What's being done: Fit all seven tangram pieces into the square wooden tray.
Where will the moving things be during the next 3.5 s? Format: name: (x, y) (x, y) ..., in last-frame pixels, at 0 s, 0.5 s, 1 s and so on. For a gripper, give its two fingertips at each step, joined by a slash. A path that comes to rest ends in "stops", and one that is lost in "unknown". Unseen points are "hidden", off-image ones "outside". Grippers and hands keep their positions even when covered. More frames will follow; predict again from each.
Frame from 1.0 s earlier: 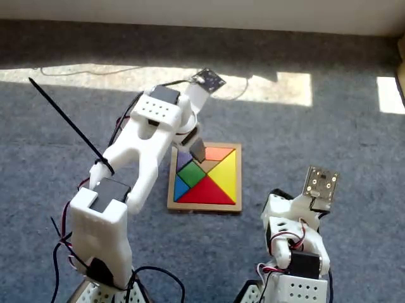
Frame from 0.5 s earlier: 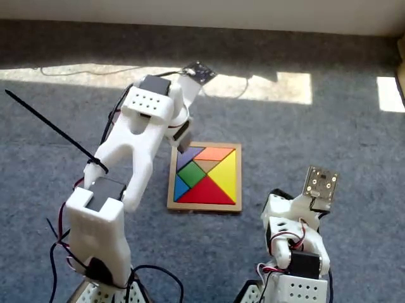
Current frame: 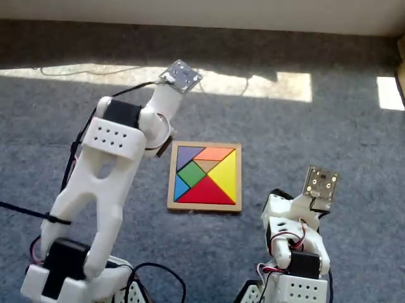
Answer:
left gripper: (158, 157)/(150, 151) (143, 178)/(135, 174) (128, 200)/(119, 197) (119, 217)/(110, 214) (119, 228)/(110, 225) (119, 235)/(110, 232) stops
right gripper: (277, 205)/(284, 208) (277, 205)/(284, 208) (277, 205)/(284, 208) (277, 205)/(284, 208) (275, 212)/(282, 215) (271, 224)/(278, 226) stops

